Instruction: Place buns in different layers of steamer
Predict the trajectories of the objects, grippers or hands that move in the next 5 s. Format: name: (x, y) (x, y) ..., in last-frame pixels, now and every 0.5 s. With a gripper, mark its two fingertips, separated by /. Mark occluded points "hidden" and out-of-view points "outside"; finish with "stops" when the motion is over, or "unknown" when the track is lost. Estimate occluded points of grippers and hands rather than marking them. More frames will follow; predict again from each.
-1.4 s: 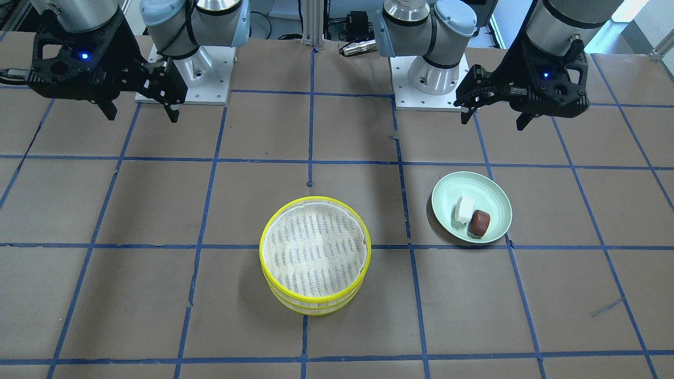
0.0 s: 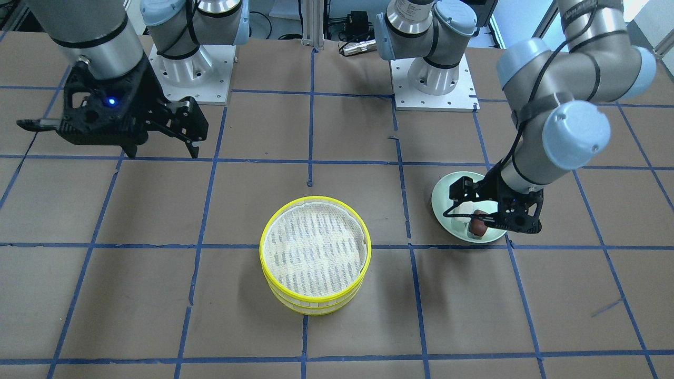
yellow-rimmed steamer layer: (315, 252) (315, 252) (315, 252) (311, 246) (303, 233) (283, 219) (190, 207) (156, 202) (145, 201) (172, 205) (213, 215)
white bun: (462, 212) (462, 212) (462, 212) (462, 212) (462, 212) (461, 212) (453, 218) (401, 242) (331, 273) (313, 276) (300, 278)
robot's left gripper: (498, 208)/(458, 202) (495, 218)/(459, 214) (488, 207)/(453, 205) (481, 198)/(446, 198) (475, 198)/(446, 198) (469, 202)/(463, 202) (469, 207)/(465, 207) (383, 220)/(379, 220) (343, 247)/(328, 247) (378, 244)/(337, 243) (470, 234)/(430, 230)
robot's right gripper: (195, 156)/(139, 156) (245, 217)/(195, 216) (273, 251)/(229, 250) (270, 253)/(239, 252) (258, 244)/(251, 244) (230, 218)/(226, 218) (130, 205)/(125, 206) (86, 204)/(82, 205) (86, 204)/(82, 204) (89, 202)/(84, 202) (163, 210)/(159, 210)

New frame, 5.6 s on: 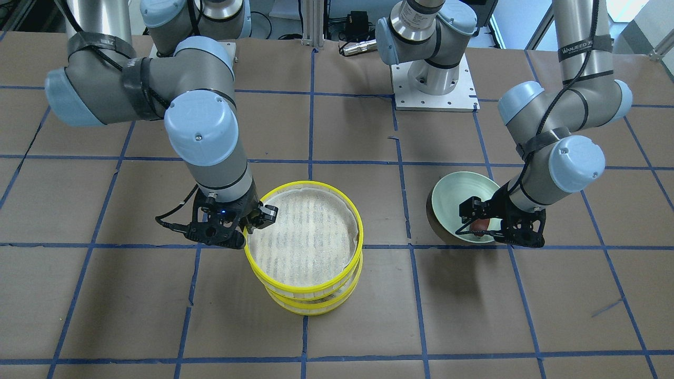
brown bun: (479, 223) (479, 225) (480, 230) (481, 235) (468, 234) (445, 226) (408, 228) (361, 236) (314, 244) (319, 269) (320, 271)
robot's left gripper: (499, 225)/(464, 220) (494, 227)/(462, 222) (491, 226)/(484, 225) (495, 232)/(489, 232) (476, 237)/(470, 236) (469, 227)/(463, 226) (386, 221)/(382, 221) (338, 238)/(333, 238) (353, 242)/(314, 241) (369, 241)/(322, 237) (463, 212)/(414, 205)
robot's right gripper: (250, 229)/(246, 228) (258, 236)/(254, 235) (254, 239)/(250, 239) (258, 240)/(255, 239) (261, 239)/(257, 238) (264, 239)/(249, 236) (217, 200)/(168, 197) (179, 141)/(124, 140) (171, 133)/(114, 131) (172, 132)/(115, 131) (178, 131)/(120, 130)

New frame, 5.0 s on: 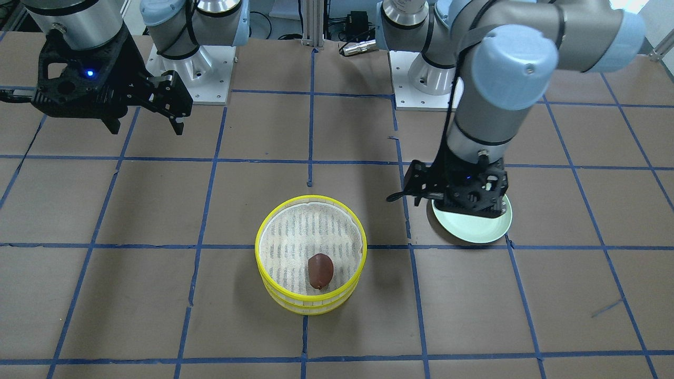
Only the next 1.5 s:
robot's left gripper: (463, 212)/(414, 205) (517, 149)/(466, 146) (505, 132)/(454, 126) (490, 134)/(440, 125)

